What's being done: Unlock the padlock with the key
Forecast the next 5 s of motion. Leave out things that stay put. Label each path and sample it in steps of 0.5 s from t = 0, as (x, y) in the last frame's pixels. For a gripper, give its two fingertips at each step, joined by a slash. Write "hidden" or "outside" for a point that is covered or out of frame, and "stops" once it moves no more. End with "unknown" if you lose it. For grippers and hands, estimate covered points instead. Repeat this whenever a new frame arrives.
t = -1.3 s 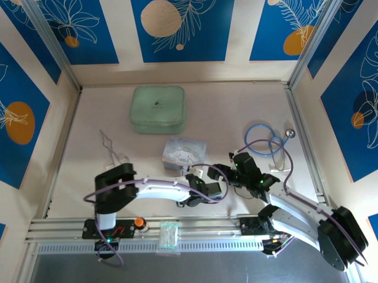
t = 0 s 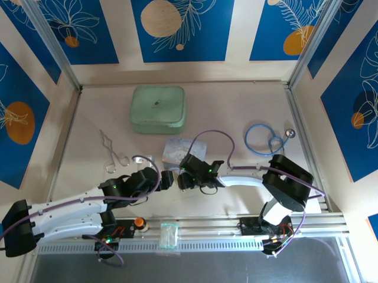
lavender cartoon tin box: (184, 154) (184, 154) (186, 154) (193, 154) (204, 152) (212, 151) (214, 150) (214, 150) (213, 149) stops
small brass padlock: (181, 175) (181, 175) (184, 175) (193, 175) hidden hidden hidden hidden hidden hidden hidden
small metal key: (183, 189) (183, 190) (185, 190) (195, 188) hidden hidden (218, 182) (218, 181) (216, 179) hidden hidden
robot's left gripper: (148, 174)/(169, 173) (149, 175)/(170, 174) (149, 172)/(170, 173) (167, 153)/(186, 166) (191, 154)/(198, 169) (198, 165)/(203, 176) (211, 153)/(216, 169) (212, 157)/(214, 167) (210, 157)/(212, 165) stops
robot's right gripper: (183, 182)/(193, 179) (182, 182)/(189, 180) (185, 182)/(188, 181) (198, 180)/(200, 180) (211, 177)/(213, 177) (218, 176)/(220, 177) (219, 176)/(221, 177) (219, 175)/(221, 176) (219, 172)/(220, 172) (223, 164)/(224, 165) (224, 163)/(225, 164)

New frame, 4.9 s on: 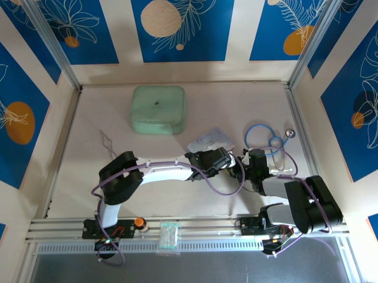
lavender cartoon tin box: (211, 147) (209, 147) (207, 146) (199, 144) (195, 144) stops
small brass padlock: hidden hidden hidden (220, 166) (224, 168) (230, 171) (232, 172) stops
small metal key: hidden hidden hidden (220, 170) (225, 174) (229, 178) (232, 180) stops
robot's left gripper: (210, 157)/(212, 164) (209, 157)/(212, 164) (208, 156)/(211, 164) (194, 150)/(201, 164) (184, 147)/(196, 164) (177, 147)/(194, 162) (169, 153)/(187, 167) (161, 152)/(180, 163) (122, 144)/(146, 145) (98, 144)/(120, 141) (107, 139)/(128, 139)
robot's right gripper: (223, 163)/(224, 164) (222, 161)/(223, 163) (224, 156)/(224, 157) (222, 161)/(223, 163) (223, 168)/(224, 169) (228, 172)/(231, 173) (231, 173)/(237, 175) (234, 172)/(243, 174) (231, 145)/(252, 147) (247, 138)/(267, 141) (241, 134)/(260, 135)

